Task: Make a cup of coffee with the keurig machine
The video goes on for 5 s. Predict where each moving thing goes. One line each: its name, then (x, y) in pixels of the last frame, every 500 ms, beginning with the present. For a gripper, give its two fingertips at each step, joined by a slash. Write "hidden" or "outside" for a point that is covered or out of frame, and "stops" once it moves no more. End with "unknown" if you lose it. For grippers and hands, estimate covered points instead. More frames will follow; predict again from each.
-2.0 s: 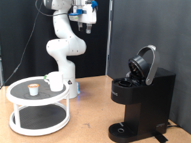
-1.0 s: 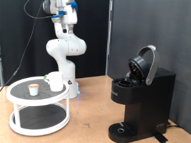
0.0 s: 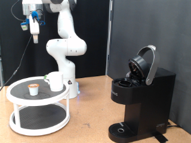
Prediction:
white coffee pod with orange top: (34, 90) (34, 90) (34, 90) (34, 90) (34, 90) (34, 90) (34, 89) (32, 84) (27, 76) (37, 67) (48, 65)
gripper: (36, 40)/(36, 42) (35, 45)/(36, 48) (35, 60)/(34, 63) (32, 74)/(31, 78) (33, 81)/(32, 86) (34, 85)/(33, 91) (35, 87)/(34, 91) (33, 84)/(33, 87) (28, 75)/(27, 77) (37, 68)/(36, 69) (48, 65)/(49, 66)

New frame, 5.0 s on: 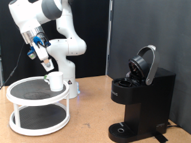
white coffee pod with orange top: (48, 65) (67, 57) (79, 53) (90, 47) (106, 48) (116, 51) (121, 61) (123, 68) (124, 74) (124, 77) (124, 80)
gripper: (48, 65)/(49, 66) (66, 57)/(67, 58) (79, 53)/(80, 54) (89, 47)/(91, 48) (104, 48)/(107, 48) (116, 51)/(120, 51) (119, 59)/(122, 60) (123, 67)/(126, 69) (122, 73)/(126, 75) (122, 78)/(126, 80) (122, 79)/(125, 81)

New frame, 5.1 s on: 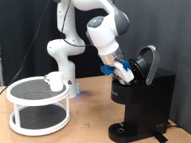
gripper: (122, 79)/(126, 82) (120, 79)/(128, 84) (122, 73)/(130, 77) (119, 67)/(127, 69) (119, 54)/(125, 55) (119, 38)/(124, 38) (122, 35)/(128, 34) (137, 30)/(146, 29) (142, 31)/(152, 31) (150, 32)/(161, 33) (153, 35)/(165, 36)

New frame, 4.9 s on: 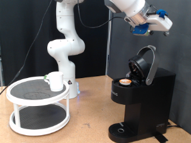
black coffee machine lid with silver handle: (143, 65) (143, 65) (143, 65) (143, 65) (141, 65) (136, 67) (132, 74) (132, 75) (132, 77) (132, 78) (131, 79)
gripper: (153, 34)/(165, 35) (151, 42)/(161, 43) (153, 46)/(156, 47) (155, 46)/(155, 46) (150, 46)/(150, 46) (137, 47)/(137, 47) (123, 58)/(123, 58) (115, 76)/(115, 76) (113, 81)/(113, 81) (117, 72)/(117, 72) (121, 59)/(121, 59)

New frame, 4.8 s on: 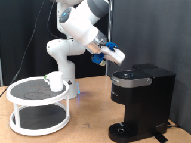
gripper: (119, 64)/(119, 64) (122, 56)/(122, 56) (114, 57)/(114, 57) (108, 57)/(108, 57) (97, 55)/(97, 55) (90, 53)/(90, 53) (81, 55)/(81, 55) (68, 52)/(68, 52) (62, 52)/(62, 52) (52, 51)/(52, 51) (45, 53)/(45, 53)

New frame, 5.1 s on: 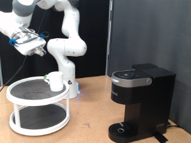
white mug: (55, 81) (55, 81) (55, 81) (55, 81) (55, 81) (56, 79) (57, 75) (59, 72) (66, 74) (78, 78) (83, 82)
gripper: (44, 55)/(44, 55) (46, 67)/(44, 68) (48, 72)/(43, 76) (50, 75)/(43, 79) (50, 75)/(44, 79) (47, 78)/(46, 78) (48, 73)/(48, 73) (48, 67)/(48, 67) (57, 70)/(57, 70) (68, 75)/(68, 75) (75, 78)/(75, 78)

